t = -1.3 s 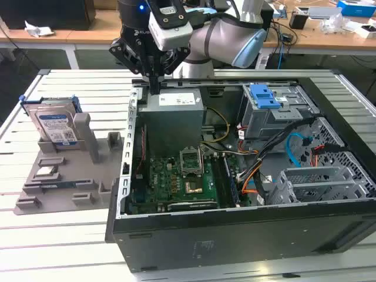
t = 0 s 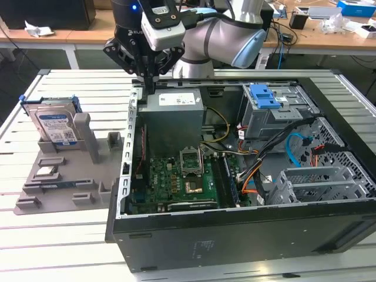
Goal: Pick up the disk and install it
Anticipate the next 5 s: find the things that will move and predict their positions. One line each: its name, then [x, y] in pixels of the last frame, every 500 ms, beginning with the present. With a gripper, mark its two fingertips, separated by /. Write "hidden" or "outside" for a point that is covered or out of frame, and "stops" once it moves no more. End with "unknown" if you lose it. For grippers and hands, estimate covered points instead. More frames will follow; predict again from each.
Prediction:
gripper: [150, 91]/[150, 91] [148, 91]/[148, 91] [146, 91]/[146, 91] [144, 91]/[144, 91] [141, 91]/[141, 91] [139, 91]/[139, 91] [137, 91]/[137, 91] [135, 91]/[135, 91] [133, 91]/[133, 91] [130, 91]/[130, 91] [128, 91]/[128, 91]

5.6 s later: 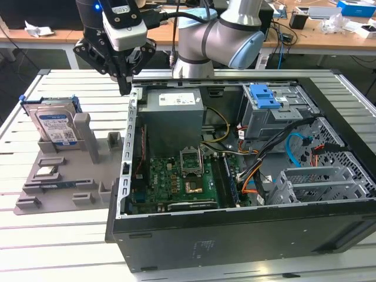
gripper: [125, 92]/[124, 91] [122, 92]/[121, 92] [118, 92]/[118, 92] [115, 92]/[114, 92] [112, 92]/[112, 92] [109, 92]/[109, 92] [106, 92]/[106, 92] [103, 92]/[103, 92] [101, 92]/[100, 92] [97, 92]/[97, 92] [93, 92]/[93, 92]

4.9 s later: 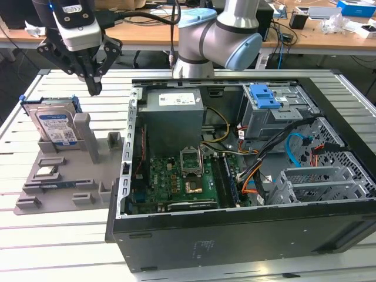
gripper: [94, 92]/[94, 92] [87, 92]/[87, 92] [81, 92]/[80, 92] [73, 92]/[73, 92] [68, 92]/[67, 92] [63, 93]/[62, 93] [57, 93]/[56, 93] [52, 93]/[52, 93] [47, 94]/[47, 94] [41, 94]/[41, 94] [30, 95]/[30, 95]

